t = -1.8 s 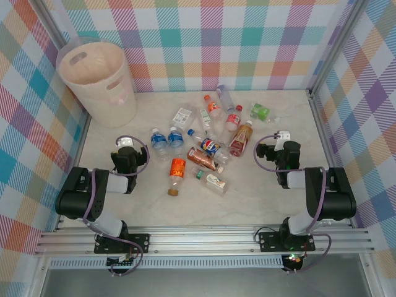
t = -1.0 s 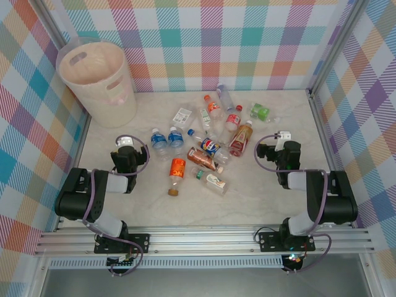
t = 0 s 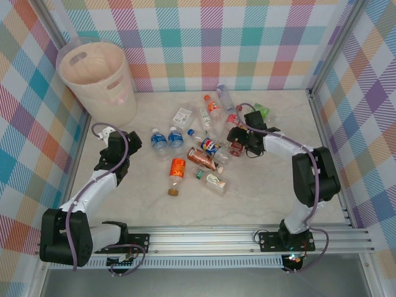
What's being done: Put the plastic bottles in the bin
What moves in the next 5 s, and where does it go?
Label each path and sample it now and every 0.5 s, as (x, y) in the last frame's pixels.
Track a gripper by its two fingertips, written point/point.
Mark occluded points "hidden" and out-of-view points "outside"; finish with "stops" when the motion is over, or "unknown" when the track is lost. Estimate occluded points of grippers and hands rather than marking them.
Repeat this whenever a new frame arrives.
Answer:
amber tea bottle with red label: (241, 139) (244, 139) (247, 138) (250, 134) (225, 132) (205, 131) (198, 131) (180, 117) (145, 87) (101, 45) (104, 56)
robot's left gripper: (112, 148)/(131, 136) (118, 148)/(137, 135) (131, 148)/(147, 135) (155, 139)/(169, 128) (190, 132)/(202, 122) (197, 133)/(212, 125) (198, 133)/(208, 127) (188, 126)/(197, 120) (134, 77)/(145, 68) (83, 44)/(95, 33) (91, 55)/(104, 47)
robot's right gripper: (233, 138)/(251, 147) (237, 144)/(257, 150) (240, 148)/(254, 150) (246, 148)/(260, 149) (218, 144)/(229, 143) (201, 147)/(210, 144) (198, 151)/(207, 146) (206, 141)/(222, 132) (226, 132)/(248, 132) (227, 132)/(249, 132) (229, 132)/(251, 133)

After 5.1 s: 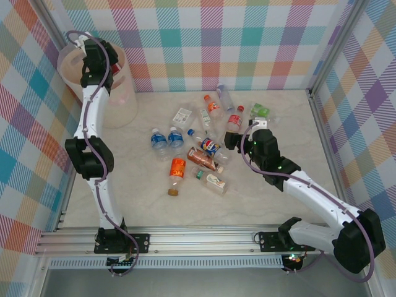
amber tea bottle with red label: (104, 58) (108, 68) hidden hidden hidden hidden hidden hidden hidden hidden hidden
clear bottle with green neck band: (212, 182) (212, 182) (212, 182) (212, 182) (212, 182) (212, 182) (210, 179) (201, 162) (191, 154) (187, 150) (184, 146)
translucent white bin: (99, 82) (109, 84) stops
robot's left gripper: (93, 56)/(105, 48) (102, 75)/(112, 65) (101, 73)/(116, 58) (108, 63)/(125, 48) (137, 87)/(155, 76) (142, 127)/(159, 114) (145, 132)/(162, 119) (165, 137)/(180, 126) (179, 140)/(193, 132) (183, 134)/(189, 131) (180, 134)/(186, 130)
robot's right gripper: (229, 133)/(251, 133) (228, 134)/(249, 134) (226, 134)/(248, 134) (212, 158)/(230, 152) (208, 185)/(225, 176) (210, 194)/(225, 184) (210, 194)/(220, 186) (201, 173)/(211, 167) (187, 165)/(196, 159) (182, 163)/(192, 156) (181, 165)/(196, 155)

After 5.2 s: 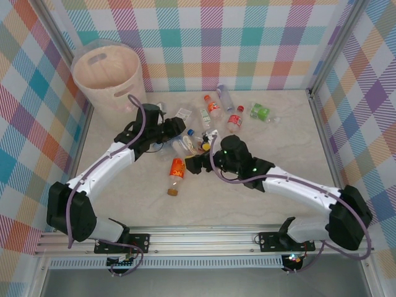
clear bottle with green neck band: (183, 145) (172, 124) (155, 85) hidden hidden hidden hidden hidden hidden hidden hidden
robot's left gripper: (177, 129)/(184, 125) (164, 105)/(172, 102) (138, 66)/(148, 63) (98, 53)/(108, 49) (77, 50)/(88, 47) (77, 51)/(97, 49) (83, 62)/(108, 56) (109, 75)/(132, 64) (140, 121)/(161, 110) (154, 156)/(175, 150) (167, 171)/(188, 175)
robot's right gripper: (186, 158)/(203, 147) (209, 141)/(231, 141) (211, 141)/(233, 142) (211, 140)/(233, 141) (212, 140)/(233, 141) (215, 141)/(237, 143) (216, 142)/(238, 145) (216, 142)/(237, 146) (216, 145)/(237, 148) (218, 144)/(238, 150) (220, 146)/(240, 153)

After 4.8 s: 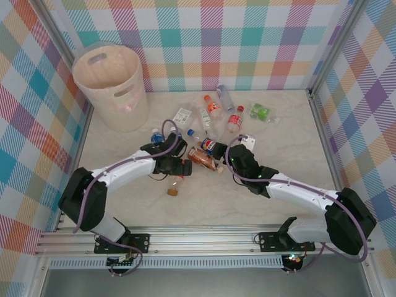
orange-label bottle with gold cap: (177, 172) (177, 172) (178, 173) (180, 165) (181, 147) (177, 118) (161, 82) (132, 58) (112, 51) (114, 54) (114, 56)
robot's left gripper: (164, 169)/(186, 170) (169, 170)/(187, 174) (173, 170)/(185, 172) (175, 162)/(187, 164) (173, 146)/(185, 146) (169, 114)/(181, 112) (152, 80)/(165, 76) (119, 55)/(133, 50) (93, 50)/(105, 42) (97, 54)/(106, 45) (105, 60)/(113, 48)
robot's right gripper: (219, 145)/(239, 151) (221, 146)/(241, 154) (220, 147)/(239, 154) (213, 148)/(233, 152) (202, 147)/(221, 144) (195, 148)/(213, 139) (194, 150)/(211, 141) stops

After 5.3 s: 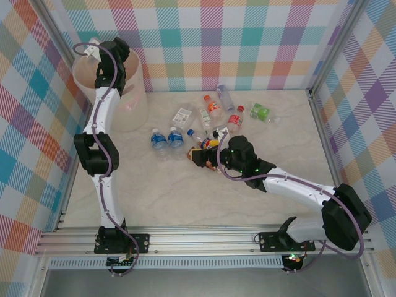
blue-label water bottle: (160, 145) (160, 145) (160, 145) (160, 145) (160, 145) (160, 145) (159, 145) (158, 145) (158, 143) (155, 133) (151, 116)
robot's left gripper: (107, 57)/(116, 42) (111, 59)/(124, 43) (120, 54)/(137, 40) (158, 93)/(179, 84) (155, 123)/(176, 115) (144, 140)/(164, 132) (144, 148)/(164, 142) (149, 150)/(167, 145) (152, 150)/(165, 146) (148, 140)/(161, 136) (146, 124)/(158, 120)
robot's right gripper: (193, 150)/(210, 143) (194, 149)/(212, 143) (209, 148)/(228, 146) (217, 151)/(238, 151) (215, 151)/(234, 151) (215, 148)/(235, 148) (221, 145)/(242, 147) (220, 145)/(240, 146) (219, 145)/(239, 146) (218, 139)/(239, 141) (214, 138)/(234, 140)

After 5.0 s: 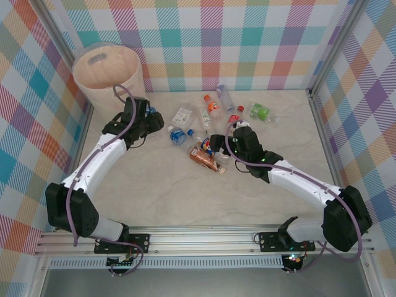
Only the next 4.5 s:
blue-label water bottle: (151, 116) (139, 79) (121, 59) hidden hidden hidden hidden hidden hidden hidden
robot's left gripper: (146, 125)/(158, 120) (136, 89)/(148, 83) (116, 69)/(128, 61) (98, 67)/(108, 59) (94, 76)/(106, 67) (88, 80)/(104, 66) (95, 78)/(113, 62) (112, 73)/(130, 58) (157, 95)/(174, 84) (158, 120)/(175, 109)
robot's right gripper: (214, 138)/(234, 140) (211, 138)/(231, 140) (210, 138)/(230, 138) (213, 137)/(234, 138) (215, 139)/(236, 140) (217, 140)/(237, 141) (220, 139)/(241, 140) (235, 137)/(256, 140) (246, 129)/(267, 129) (258, 118)/(277, 112)

